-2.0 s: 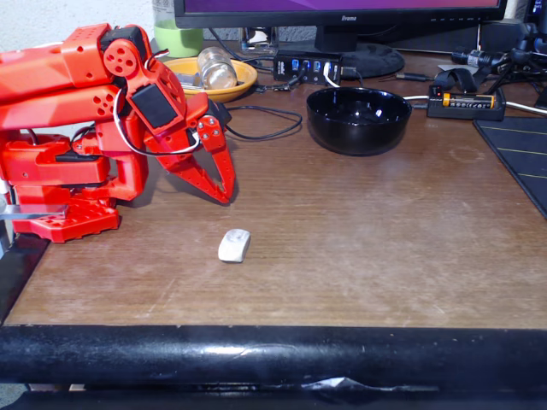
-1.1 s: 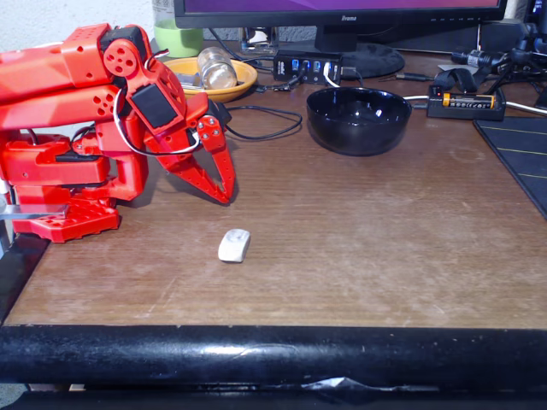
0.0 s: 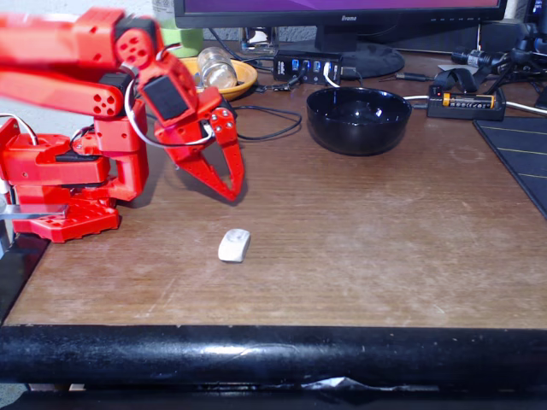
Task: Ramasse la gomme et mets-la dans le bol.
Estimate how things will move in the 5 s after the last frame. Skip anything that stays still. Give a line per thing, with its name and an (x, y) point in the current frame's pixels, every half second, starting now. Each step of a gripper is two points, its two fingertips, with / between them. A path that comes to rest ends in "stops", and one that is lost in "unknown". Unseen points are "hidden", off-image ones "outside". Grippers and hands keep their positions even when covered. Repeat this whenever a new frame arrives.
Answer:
red robot gripper: (232, 199)/(237, 195) (232, 156)/(245, 149) (226, 177)/(251, 168) (220, 198)/(257, 187) (212, 214)/(253, 201) (231, 225)/(273, 211) (255, 224)/(303, 212) (250, 227)/(296, 220) (223, 219)/(270, 213) (218, 226)/(265, 220) (217, 233)/(263, 226)

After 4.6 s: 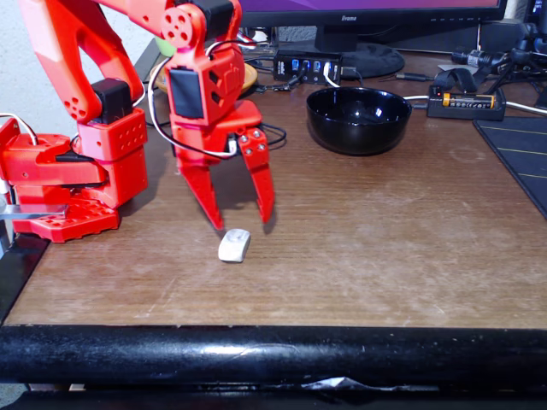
white eraser: (234, 245) (234, 245) (234, 245) (233, 245) (234, 230) (250, 155) (279, 100) (319, 66) (350, 75) (362, 99) (367, 124)
red robot gripper: (219, 228)/(265, 222) (216, 234)/(262, 227) (213, 240)/(259, 234) (209, 250)/(254, 243) (211, 242)/(252, 234) (237, 168)/(265, 152) (270, 113)/(291, 93) (311, 78)/(327, 58) (341, 86)/(359, 67) (355, 97)/(376, 78) (356, 96)/(372, 83)

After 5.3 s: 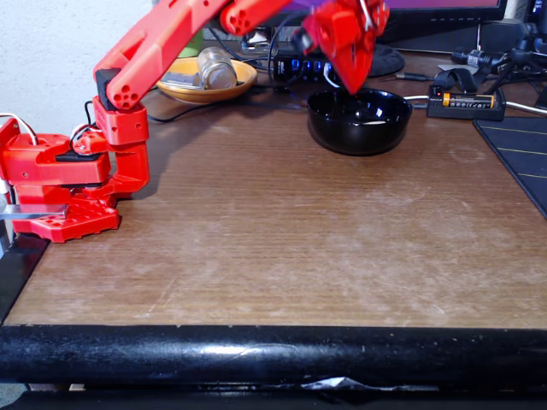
red robot gripper: (353, 93)/(358, 88) (364, 56)/(368, 52) (308, 80)/(313, 75) (271, 114)/(273, 108) (244, 154)/(247, 149) (228, 186)/(233, 181) (227, 195)/(232, 191) stops

